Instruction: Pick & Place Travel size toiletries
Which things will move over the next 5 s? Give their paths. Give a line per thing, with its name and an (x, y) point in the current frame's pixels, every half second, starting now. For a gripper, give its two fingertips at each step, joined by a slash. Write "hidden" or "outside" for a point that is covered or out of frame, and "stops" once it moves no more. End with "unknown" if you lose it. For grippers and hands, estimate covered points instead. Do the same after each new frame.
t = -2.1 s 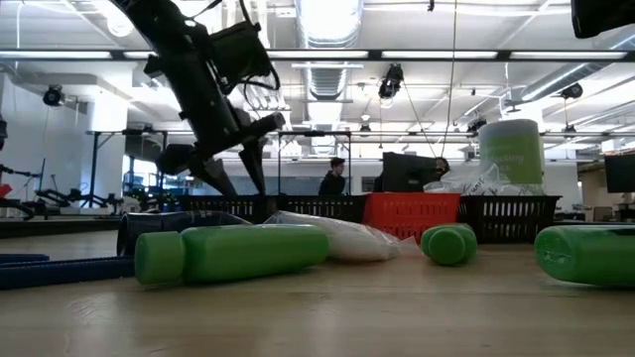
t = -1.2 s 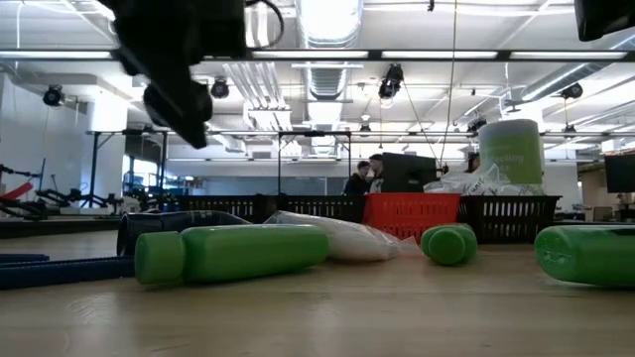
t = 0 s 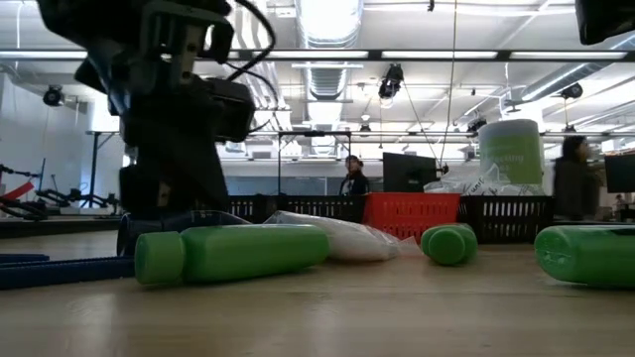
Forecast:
dark blue tube: (181, 232) (180, 233) (178, 235) (178, 236) (178, 236) (178, 236) (178, 236) (179, 236) (182, 236) (196, 212) (203, 157)
green bottle: (232, 254) (240, 255) (248, 255) (254, 256) stops
robot's left gripper: (219, 199)/(220, 198) (247, 246)/(247, 245) (267, 192)/(268, 191) (189, 170)/(196, 151) (170, 202)/(178, 167) (169, 207)/(177, 205) (136, 218)/(135, 212) (139, 243)/(141, 250) (143, 246)/(139, 253) (151, 213)/(144, 217) (176, 143)/(159, 149)
robot's right gripper: outside outside outside outside outside outside outside outside outside outside (588, 154)/(584, 168)

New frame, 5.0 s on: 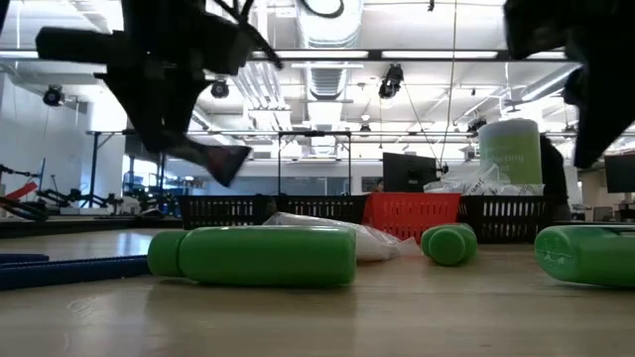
dark blue tube: (203, 157) (203, 94) (244, 61) (237, 90) (227, 134) (220, 178) hidden hidden hidden hidden hidden
robot's left gripper: (176, 143)/(159, 149) (197, 80)/(179, 84) (242, 64)/(226, 74) (241, 68)/(225, 78) (229, 138)/(211, 144) (229, 164)/(210, 169) (236, 169)/(216, 174) (243, 166)/(212, 175) (256, 132)/(226, 146) (184, 114)/(148, 122) (71, 121)/(46, 103)
robot's right gripper: (588, 154)/(584, 168) (500, 132)/(506, 150) (348, 32)/(363, 71) (327, 12)/(340, 58) (332, 15)/(344, 57) (337, 21)/(352, 66) (336, 19)/(352, 68) (338, 22)/(351, 64) (338, 19)/(354, 68) (346, 26)/(363, 80) (353, 37)/(369, 86)

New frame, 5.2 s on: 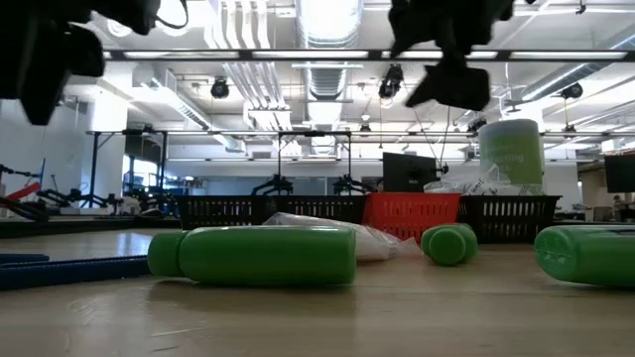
blue disposable razor: (12, 260) (12, 260) (12, 260) (12, 260) (12, 260) (15, 260) (62, 183) hidden hidden hidden hidden
robot's left gripper: (41, 121)/(11, 97) outside outside outside outside outside (4, 226)/(1, 226) (172, 32)/(172, 24) outside outside outside
robot's right gripper: (390, 60)/(405, 105) (483, 116)/(494, 147) (497, 134)/(511, 163) (501, 141)/(517, 171) (508, 139)/(520, 168) (510, 141)/(520, 166) (495, 119)/(502, 148) outside outside outside outside

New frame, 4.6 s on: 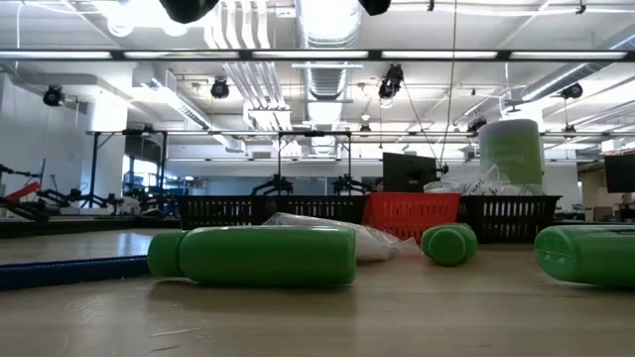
blue disposable razor: hidden hidden hidden hidden (275, 48) (335, 113) (386, 161) (390, 180) (402, 196) hidden hidden
robot's left gripper: outside outside outside outside (252, 12)/outside (217, 65)/(223, 43) (212, 75)/(219, 61) (212, 80)/(219, 68) stops
robot's right gripper: outside outside outside outside (295, 8)/(297, 13) (349, 109)/(351, 111) (384, 136)/(386, 136) (390, 158)/(393, 159) (404, 179)/(409, 180) (391, 170)/(413, 175) (394, 179)/(426, 186)

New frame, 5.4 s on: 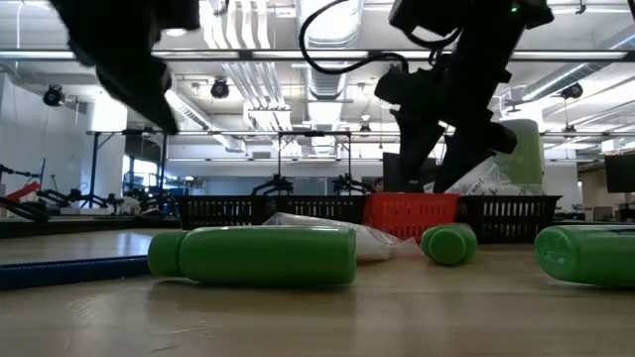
blue disposable razor: (60, 273) (60, 273) (60, 273) (63, 270) (67, 267) (126, 162) (177, 82) (184, 69) (222, 56) (277, 32) (294, 8)
red plastic basket: (412, 218) (428, 218) (430, 218) (430, 218) (430, 218) (430, 218) (430, 218) (420, 218) (413, 218) stops
robot's left gripper: (175, 129)/(169, 114) (78, 217)/(42, 202) (71, 253)/(37, 247) (62, 280)/(33, 283) (76, 276)/(72, 278) (133, 161)/(131, 160) (188, 73)/(188, 71) (188, 71)/(188, 69) (197, 70)/(197, 68) (286, 21)/(287, 17) outside
robot's right gripper: (403, 183)/(435, 193) (451, 187)/(474, 193) (418, 160)/(441, 166) (392, 114)/(412, 130) (428, 116)/(442, 127) (519, 142)/(526, 151) (493, 194)/(493, 194) (436, 208)/(436, 208) (388, 115)/(388, 115) (335, 10)/(348, 36) outside/(336, 8)

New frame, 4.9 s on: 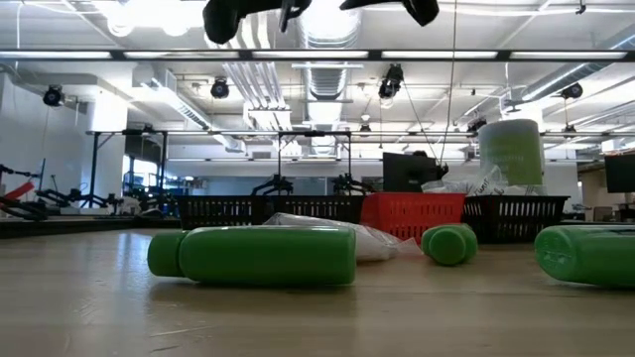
blue disposable razor: (293, 7) (298, 11) (302, 16) (317, 31) (374, 83) (391, 140) (392, 175) (397, 189) hidden hidden hidden
robot's left gripper: outside (311, 1)/outside (314, 7)/(315, 4) (312, 16)/(316, 5) (280, 68)/(289, 42) (247, 87)/(254, 62) (239, 103)/(248, 81) (239, 103)/(248, 80) (239, 102)/(249, 79) (231, 104)/(237, 77) (232, 103)/(238, 76)
robot's right gripper: outside/(340, 9) outside/(332, 9) outside/(327, 6) (323, 9)/(325, 11) (363, 65)/(364, 66) (386, 129)/(382, 127) (390, 172)/(385, 169) (409, 195)/(401, 191) (407, 188)/(385, 175) (424, 129)/(405, 118) (410, 90)/(402, 84)

